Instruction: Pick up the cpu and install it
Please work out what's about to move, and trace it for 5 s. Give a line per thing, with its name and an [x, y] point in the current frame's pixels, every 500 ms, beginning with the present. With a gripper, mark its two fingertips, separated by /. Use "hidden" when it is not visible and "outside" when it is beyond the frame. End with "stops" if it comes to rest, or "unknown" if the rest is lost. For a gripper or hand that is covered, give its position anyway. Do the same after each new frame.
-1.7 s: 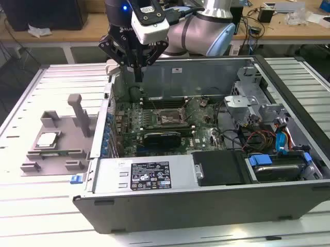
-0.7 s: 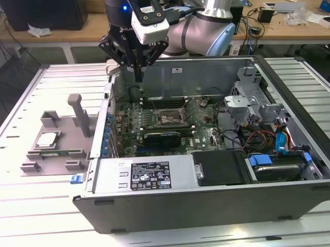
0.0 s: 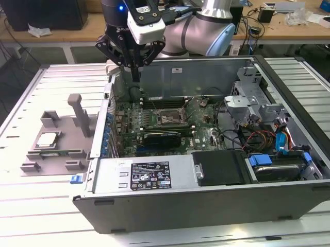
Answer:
gripper: [137, 80]/[137, 80] [134, 80]/[133, 80] [127, 80]/[127, 80] [123, 80]/[123, 80] [117, 79]/[116, 79] [110, 79]/[110, 79] [104, 78]/[104, 78] [99, 78]/[99, 78] [94, 78]/[94, 78] [89, 78]/[88, 78] [84, 79]/[83, 79]

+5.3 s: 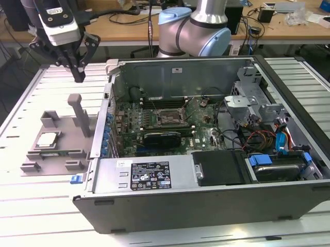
gripper: [80, 79]/[80, 79] [76, 81]/[76, 81] [73, 83]/[73, 83] [69, 84]/[69, 84] [65, 86]/[64, 86] [61, 88]/[60, 88] [58, 89]/[57, 89] [54, 91]/[54, 91] [52, 93]/[52, 93] [50, 95]/[50, 95] [48, 97]/[48, 97]

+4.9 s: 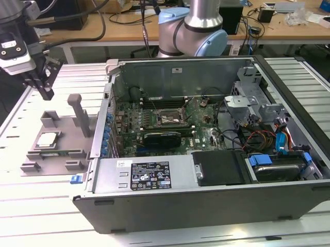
gripper: [48, 97]/[48, 97] [47, 99]/[46, 99] [45, 101]/[45, 101] [45, 104]/[44, 104] [44, 105]/[43, 105] [42, 107]/[42, 107] [42, 107]/[42, 107] [42, 107]/[42, 107] [42, 107]/[42, 107] [41, 109]/[41, 109] [41, 112]/[40, 112]

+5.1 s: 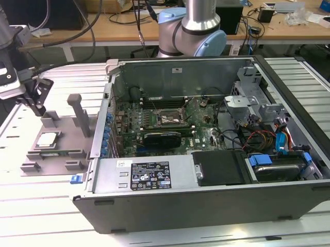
gripper: [40, 112]/[40, 112] [38, 115]/[38, 115] [38, 118]/[38, 118] [38, 120]/[38, 120] [38, 123]/[38, 123] [39, 125]/[39, 125] [40, 128]/[40, 128] [42, 131]/[42, 131] [44, 135]/[44, 135] stops

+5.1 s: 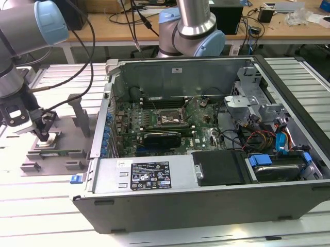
gripper: [44, 138]/[44, 138] [44, 138]/[44, 138] [49, 138]/[39, 138] [52, 137]/[35, 138] [53, 137]/[35, 138] [54, 138]/[35, 138] [54, 138]/[36, 139] stops

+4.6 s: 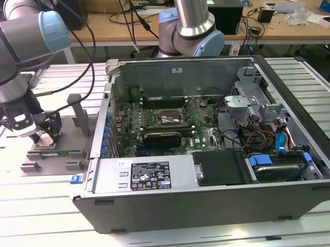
silver square CPU: [47, 139] [47, 139] [46, 139] [46, 138] [45, 138] [45, 137] [43, 136] [42, 134] [41, 133] [40, 132] [39, 130]
gripper: [55, 139]/[37, 140] [54, 139]/[38, 140] [54, 138]/[38, 139] [54, 138]/[37, 139] [53, 137]/[37, 138] [53, 137]/[36, 137] [52, 136]/[36, 137] [51, 134]/[35, 135] [51, 133]/[34, 134] [50, 133]/[33, 133] [48, 130]/[31, 130]

